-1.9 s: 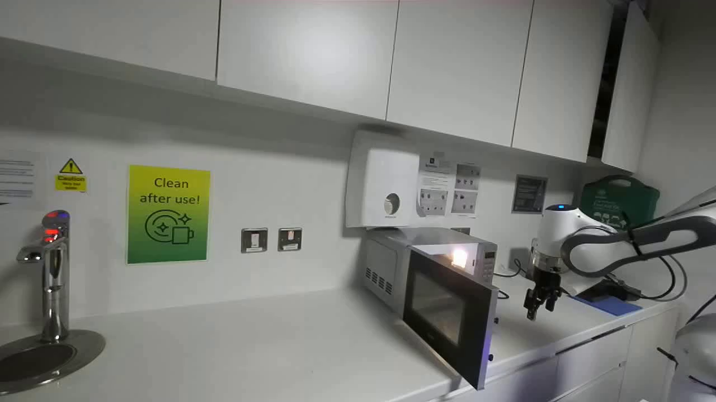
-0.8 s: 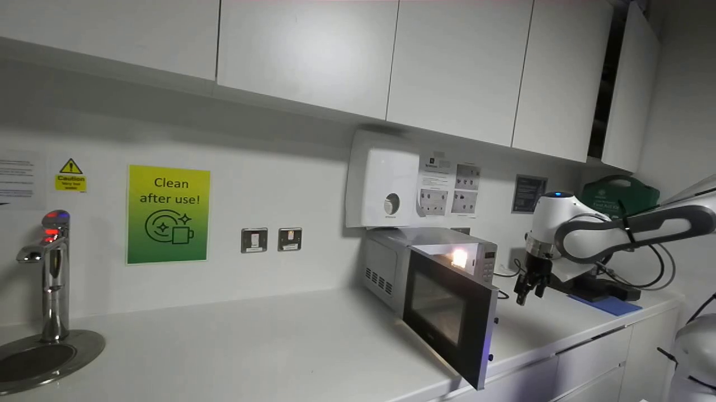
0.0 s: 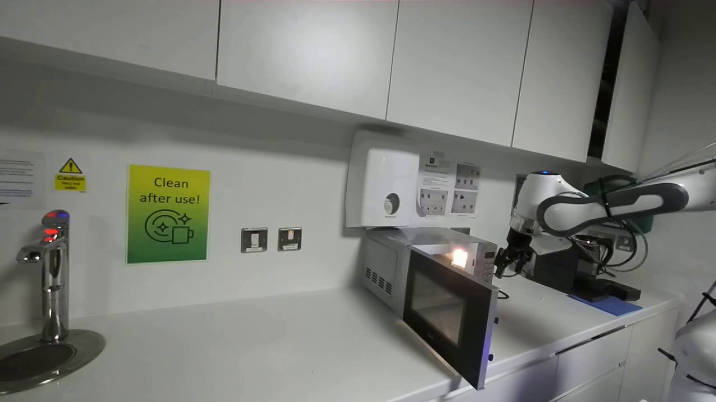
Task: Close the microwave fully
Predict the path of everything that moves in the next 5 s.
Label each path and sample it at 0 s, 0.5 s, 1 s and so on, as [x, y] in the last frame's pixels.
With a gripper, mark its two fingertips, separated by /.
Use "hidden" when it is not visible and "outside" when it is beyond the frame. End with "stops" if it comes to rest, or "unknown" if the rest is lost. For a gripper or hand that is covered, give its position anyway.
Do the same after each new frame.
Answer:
gripper: [516, 272]/[498, 277] [499, 255]/[481, 257] [484, 246]/[464, 246] [466, 247]/[447, 247] [452, 245]/[434, 245] [441, 244]/[424, 245] [430, 247]/[413, 248] [416, 250]/[407, 251] [411, 253]/[411, 253] [413, 261]/[412, 261] [412, 267]/[412, 267]

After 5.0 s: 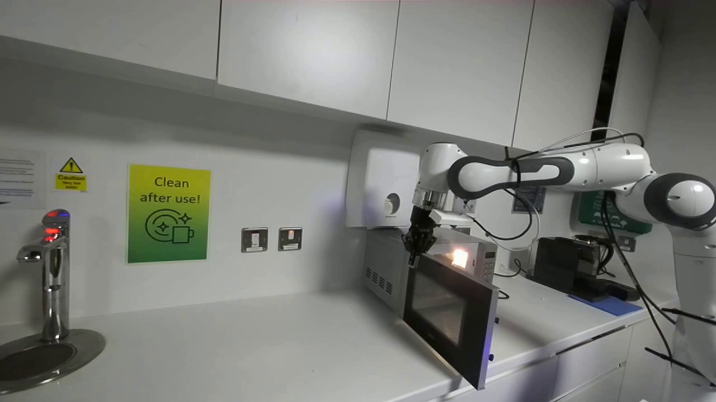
gripper: [412, 267]/[412, 267] [413, 268]/[413, 268] [417, 271]/[417, 271] [417, 272]/[417, 272] [420, 271]/[419, 271] [425, 271]/[425, 271] [432, 272]/[432, 272] [440, 272]/[439, 272] [445, 271]/[445, 271] [449, 271]/[449, 272] [455, 272]/[455, 273]

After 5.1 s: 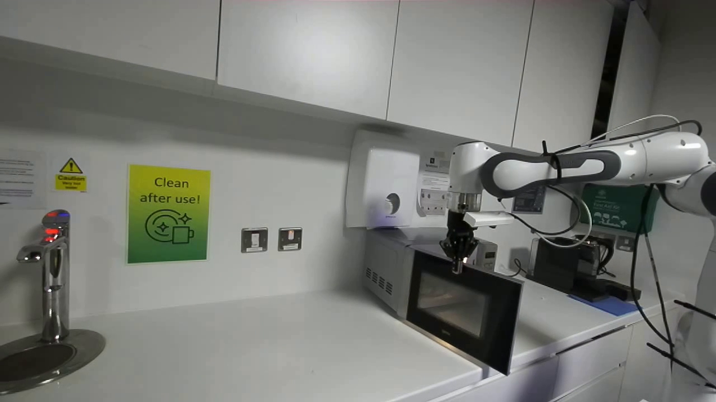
gripper: [456, 272]/[456, 272] [459, 272]/[459, 272] [463, 272]/[463, 272] [469, 272]/[469, 272] [474, 273]/[473, 273] [478, 273]/[478, 273] [483, 273]/[483, 273] [489, 273]/[489, 273] [494, 274]/[493, 274] [499, 275]/[498, 275] [503, 275]/[503, 275]

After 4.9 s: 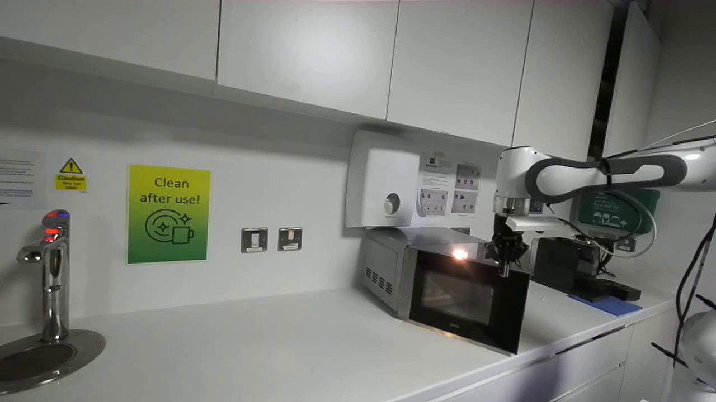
gripper: [503, 275]/[502, 275] [507, 277]/[507, 277] [512, 279]/[512, 279] [517, 279]/[517, 279] stops

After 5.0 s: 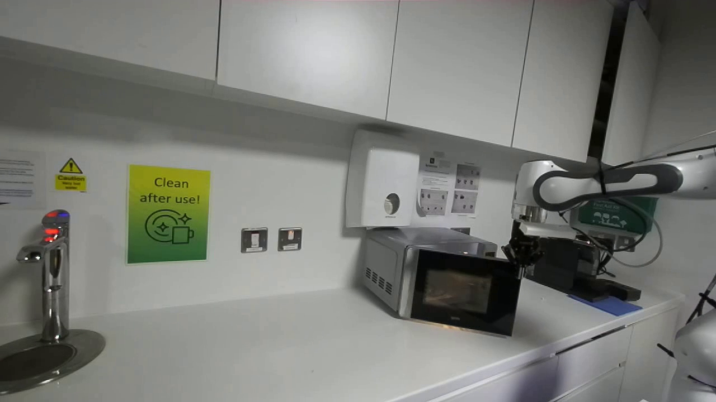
black microwave door: [460, 290] [459, 289] [457, 289] [456, 288] [456, 287] [455, 286] [453, 285] stops
gripper: [518, 277]/[518, 277] [515, 276]/[514, 276] [510, 273]/[510, 273] [507, 271]/[507, 271] [506, 270]/[506, 270] [505, 269]/[505, 269] [502, 266]/[502, 266] [500, 262]/[499, 262] stops

